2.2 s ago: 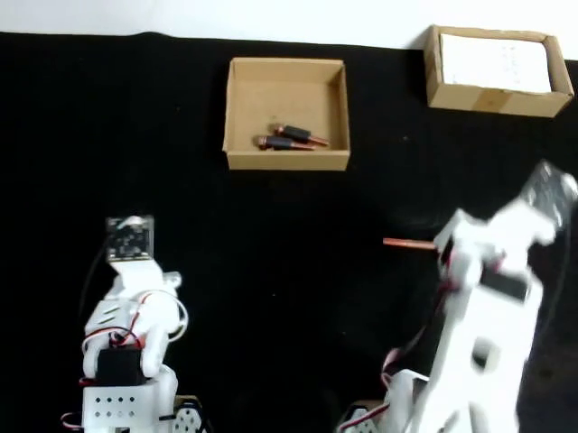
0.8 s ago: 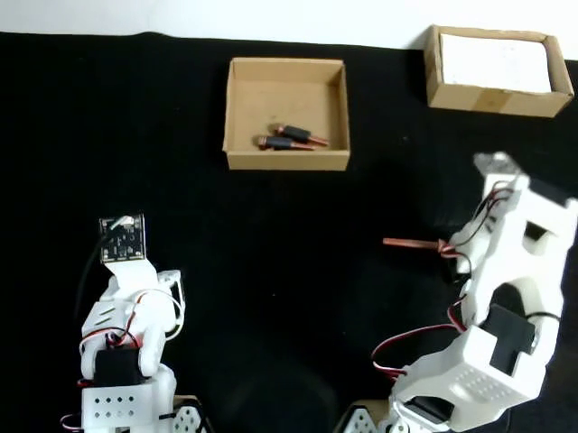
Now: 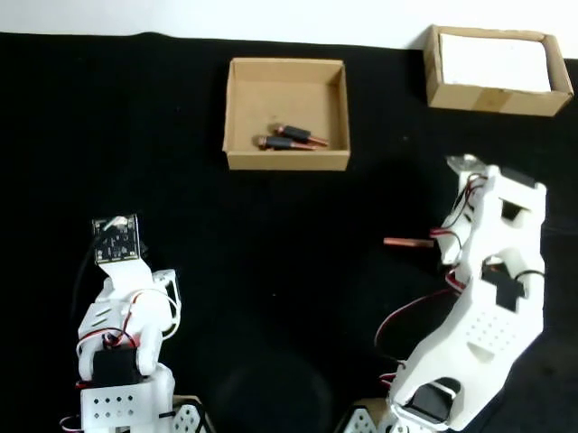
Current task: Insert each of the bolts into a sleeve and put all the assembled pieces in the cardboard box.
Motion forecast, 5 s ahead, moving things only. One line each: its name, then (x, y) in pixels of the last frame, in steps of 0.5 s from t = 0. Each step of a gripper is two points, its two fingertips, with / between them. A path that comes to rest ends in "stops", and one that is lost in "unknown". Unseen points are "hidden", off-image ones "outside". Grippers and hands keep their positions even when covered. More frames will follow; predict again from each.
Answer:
left gripper: (154, 300)/(139, 303) (154, 300)/(139, 303) (154, 300)/(139, 303) (186, 286)/(172, 286) (275, 253)/(262, 248) (399, 231)/(389, 222) (406, 245)/(396, 236) (342, 226)/(330, 219) (279, 208)/(265, 202) (236, 227)/(221, 223) (205, 271)/(192, 269)
right gripper: (444, 266)/(476, 263) (436, 255)/(463, 251) (434, 253)/(454, 248) outside outside outside outside outside (415, 271)/(429, 272) (396, 280)/(410, 279) (364, 296)/(378, 292)

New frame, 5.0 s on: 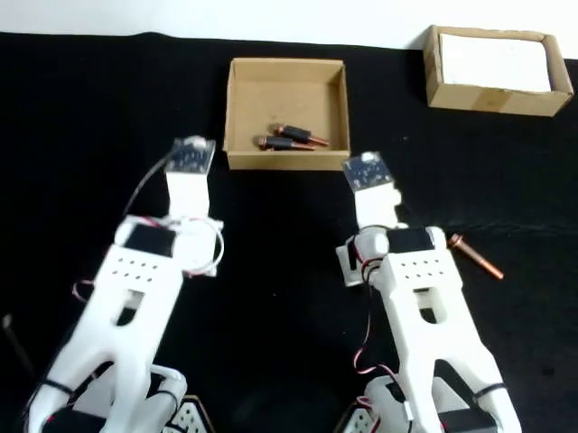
copper bolt: (477, 256) hidden (476, 257) (472, 270) (470, 277) (470, 274) (471, 270) (471, 265) (398, 251) (325, 237) (310, 236)
left gripper: (205, 271)/(192, 269) (205, 287)/(192, 286) (205, 293)/(192, 292) (202, 291)/(189, 290) (201, 289)/(188, 288) (201, 289)/(189, 288) (201, 289)/(188, 288) (201, 289)/(188, 288) (196, 287)/(183, 287) (191, 285)/(179, 285) (176, 266)/(155, 269)
right gripper: (364, 296)/(378, 292) (413, 272)/(441, 266) (458, 257)/(488, 247) (456, 257)/(485, 243) (459, 255)/(486, 240) (462, 257)/(485, 242) (462, 262)/(479, 250) (462, 268)/(474, 258) (392, 255)/(402, 245) (322, 242)/(330, 233) (340, 240)/(353, 229)

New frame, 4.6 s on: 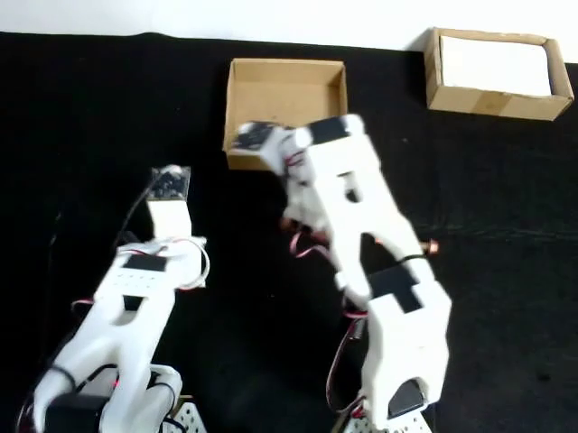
copper bolt: (311, 235) (309, 236) (308, 238) (307, 239) (307, 239) (307, 239) (307, 239) (307, 239) (305, 245) stops
black sleeve: (135, 244) (135, 244) (135, 244) (135, 244) (135, 244) (135, 244) hidden hidden (319, 231) stops
left gripper: (191, 285)/(178, 285) (172, 261)/(149, 265) (154, 238)/(120, 246) (143, 227)/(102, 237) (148, 238)/(118, 249) (165, 245)/(144, 256) (231, 235)/(214, 239) (297, 226)/(283, 222) (322, 228)/(301, 221) (242, 220)/(214, 211) (198, 232)/(168, 226)
right gripper: (308, 239)/(316, 230) (349, 240)/(363, 229) (389, 241)/(409, 227) (419, 242)/(442, 226) (416, 242)/(440, 226) (418, 243)/(441, 227) (434, 247)/(458, 231) (450, 251)/(474, 236) (446, 248)/(469, 233) (379, 248)/(405, 236) (325, 244)/(353, 234)

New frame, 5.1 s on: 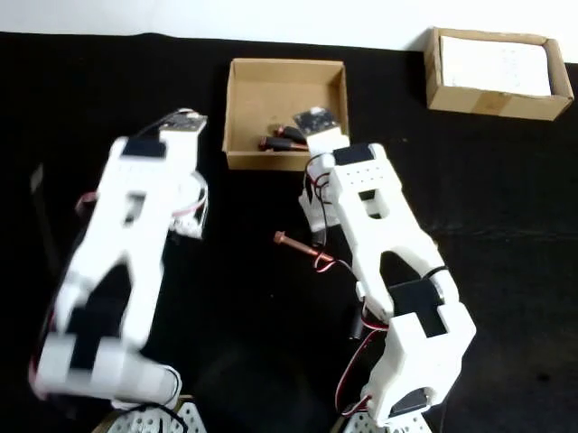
copper bolt: (303, 247) (303, 247) (303, 247) (303, 247) (303, 247) (303, 247) (303, 251) (302, 253) (291, 226) (266, 163) (225, 150)
black sleeve: (319, 231) (319, 231) (321, 231) (333, 235) (351, 241) (369, 247) (375, 250) (381, 247) (397, 240) hidden (364, 224)
left gripper: (193, 236)/(163, 231) (191, 248)/(162, 243) (193, 254)/(163, 250) (217, 251)/(186, 246) (254, 246)/(221, 236) (291, 240)/(256, 226) (304, 241)/(277, 230) (302, 240)/(286, 237) (294, 209)/(284, 210) (275, 142)/(263, 140) (235, 141)/(219, 135)
right gripper: (317, 243)/(345, 234) (312, 241)/(340, 230) (314, 237)/(333, 229) (327, 238)/(341, 233) (344, 244)/(358, 240) (361, 249)/(376, 246) (368, 252)/(382, 249) (374, 249)/(389, 246) (390, 241)/(404, 239) (385, 240)/(401, 235) (359, 225)/(379, 219)

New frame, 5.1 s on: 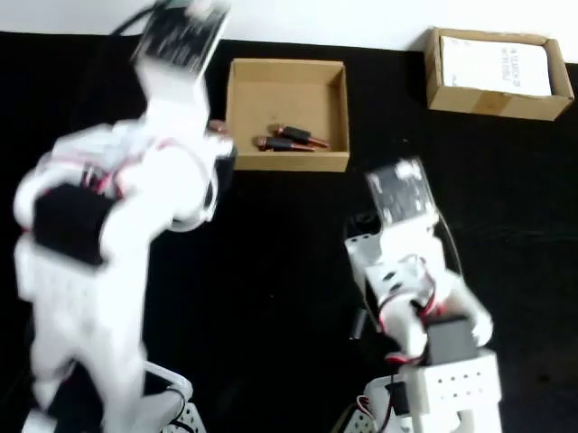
copper bolt: (216, 151) (291, 136) (350, 165) (341, 180) (340, 186) (337, 200) (353, 208) (393, 193) hidden hidden hidden
black sleeve: (364, 224) (335, 213) (335, 213) hidden hidden hidden hidden (392, 200) hidden hidden hidden
left gripper: (226, 144)/(209, 138) (297, 118)/(280, 113) (357, 149)/(340, 143) (351, 165)/(333, 160) (350, 172)/(332, 167) (346, 189)/(328, 182) (318, 224)/(298, 213) (249, 249)/(229, 236) (160, 209)/(150, 209) (153, 221)/(144, 226) (150, 227)/(141, 235)
right gripper: (353, 221)/(374, 216) (324, 211)/(346, 207) (325, 214)/(348, 208) (325, 215)/(348, 209) (325, 215)/(347, 210) (324, 216)/(346, 210) (343, 206)/(365, 202) (377, 169)/(401, 166) (365, 77)/(382, 70) (327, 92)/(334, 81) (305, 104)/(311, 87)

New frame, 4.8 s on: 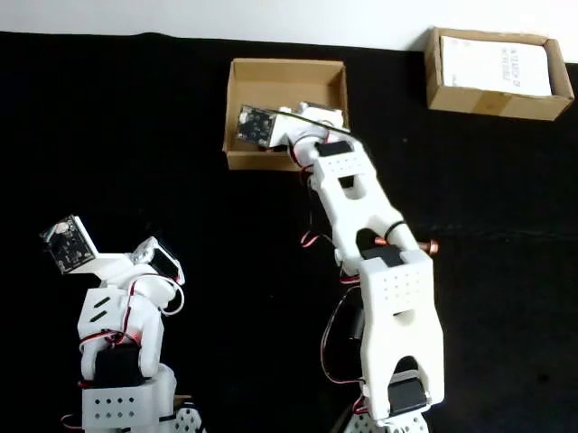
copper bolt: hidden hidden (312, 95) (311, 112) (310, 125) stops
black sleeve: hidden hidden (305, 93) (304, 110) (303, 124) stops
left gripper: (150, 227)/(141, 235) (151, 227)/(142, 235) (151, 227)/(142, 235) (159, 246)/(148, 251) (166, 261)/(154, 264) (166, 261)/(154, 264) (166, 261)/(154, 264) (166, 261)/(154, 264) (167, 261)/(154, 264) (175, 266)/(162, 267) (268, 240)/(255, 235)
right gripper: (306, 101)/(308, 86) (304, 109)/(316, 88) (351, 209)/(379, 204) (349, 269)/(378, 269) (348, 318)/(376, 321) (349, 322)/(370, 323) (350, 325)/(366, 325) (366, 314)/(381, 314) (436, 269)/(451, 274) (533, 286)/(545, 297) outside

